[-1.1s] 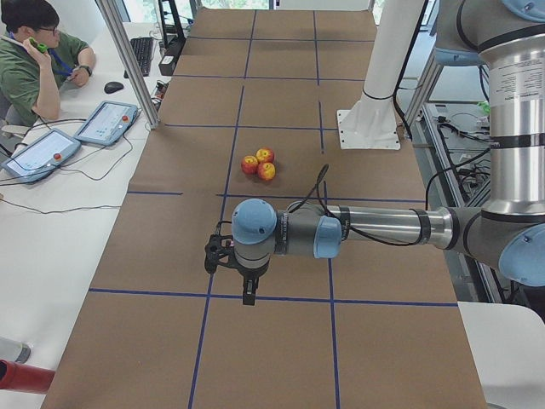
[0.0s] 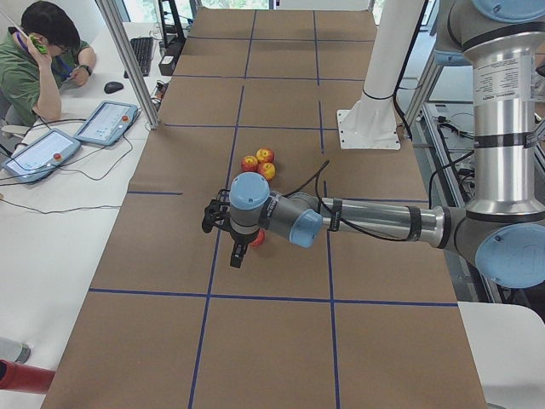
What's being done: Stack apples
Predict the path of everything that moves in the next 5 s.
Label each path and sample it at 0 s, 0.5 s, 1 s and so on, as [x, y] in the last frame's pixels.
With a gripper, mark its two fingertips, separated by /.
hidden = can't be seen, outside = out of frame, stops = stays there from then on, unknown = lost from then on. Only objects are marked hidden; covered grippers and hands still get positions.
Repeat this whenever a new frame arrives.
red-yellow apple: [255, 236] [255, 236] [255, 236] [255, 236] [255, 236] [254, 229] [254, 211] [253, 192] [256, 172] [259, 153] [259, 153]
black two-finger gripper: [235, 268]/[239, 254] [243, 256]/[246, 243] [250, 245]/[252, 233] [250, 245]/[253, 233] [251, 247]/[254, 234] [253, 242]/[254, 228] [253, 223]/[254, 209] [254, 203]/[253, 190] [259, 182]/[255, 171] [264, 162]/[256, 153] [264, 162]/[257, 153]

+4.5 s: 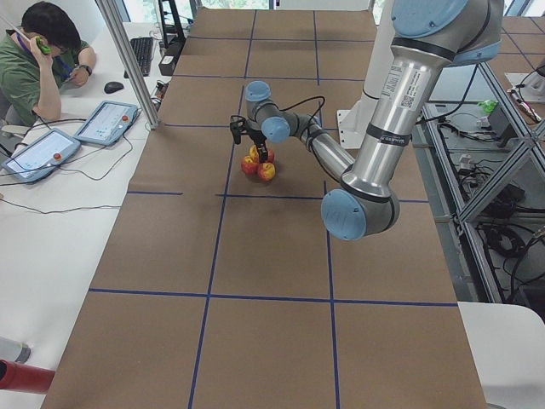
black two-finger gripper: [264, 162]/[256, 153] [264, 162]/[257, 153] [265, 162]/[257, 153] [265, 162]/[257, 152] [266, 163]/[257, 151] [260, 160]/[253, 149] [253, 159]/[249, 148] [235, 200]/[231, 192] [221, 240]/[217, 234] [236, 272]/[235, 265] [250, 303]/[253, 297]

